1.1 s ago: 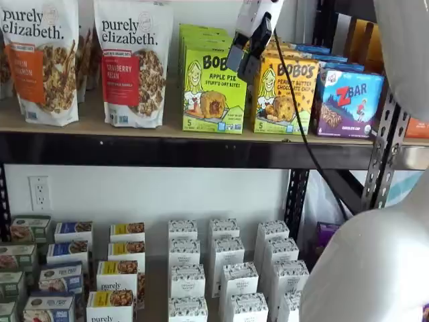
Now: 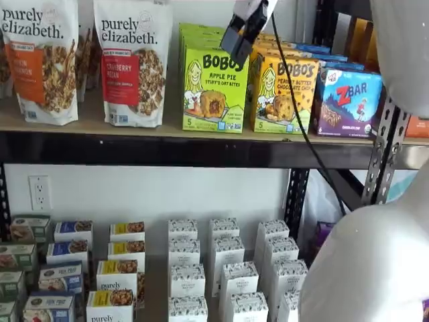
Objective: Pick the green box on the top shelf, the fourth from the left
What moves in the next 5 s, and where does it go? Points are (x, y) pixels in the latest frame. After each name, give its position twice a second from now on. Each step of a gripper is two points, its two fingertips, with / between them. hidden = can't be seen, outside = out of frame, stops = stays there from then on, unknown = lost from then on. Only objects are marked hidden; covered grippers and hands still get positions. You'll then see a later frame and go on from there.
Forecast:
robot gripper: (225, 49)/(238, 62) (222, 37)/(234, 52) (229, 34)/(239, 50) (227, 41)/(237, 59) (226, 49)/(236, 68) (224, 56)/(233, 76) (224, 59)/(233, 81) (224, 61)/(232, 83) (224, 61)/(231, 83) (224, 62)/(231, 84) (225, 68)/(230, 84)

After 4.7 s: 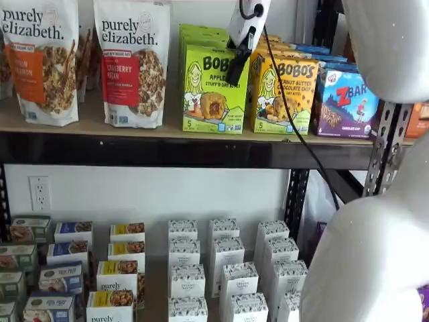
green Bobo's apple pie box: (214, 90) (215, 90) (215, 90) (215, 89) (217, 89) (222, 88) (227, 87) (242, 95) (258, 107) (266, 123) (274, 138)
robot gripper: (224, 62)/(231, 84) (226, 71)/(230, 83) (226, 73)/(229, 83) (226, 73)/(229, 83) (227, 73)/(230, 83) (232, 72)/(235, 82) (238, 70)/(241, 80) (253, 76)/(257, 86) (268, 85)/(272, 96) (276, 100)/(280, 111) (284, 115)/(288, 126)

